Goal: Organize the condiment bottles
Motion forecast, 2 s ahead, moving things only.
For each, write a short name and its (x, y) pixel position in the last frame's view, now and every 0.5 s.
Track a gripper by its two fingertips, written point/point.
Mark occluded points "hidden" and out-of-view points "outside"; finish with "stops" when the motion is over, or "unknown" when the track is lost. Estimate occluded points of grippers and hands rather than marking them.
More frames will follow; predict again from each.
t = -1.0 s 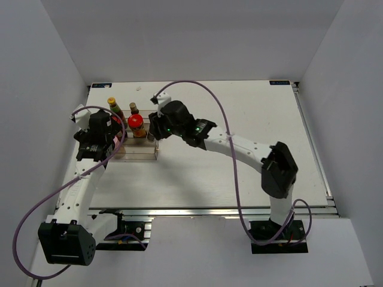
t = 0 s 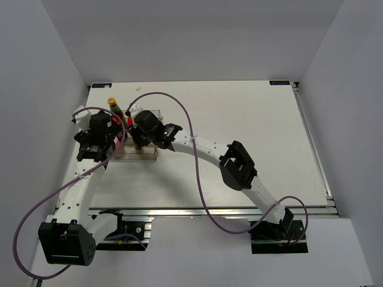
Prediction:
robot's right gripper: (134, 141)/(141, 136) (131, 143)/(142, 135) (132, 142)/(146, 130) (221, 130)/(240, 130) unknown

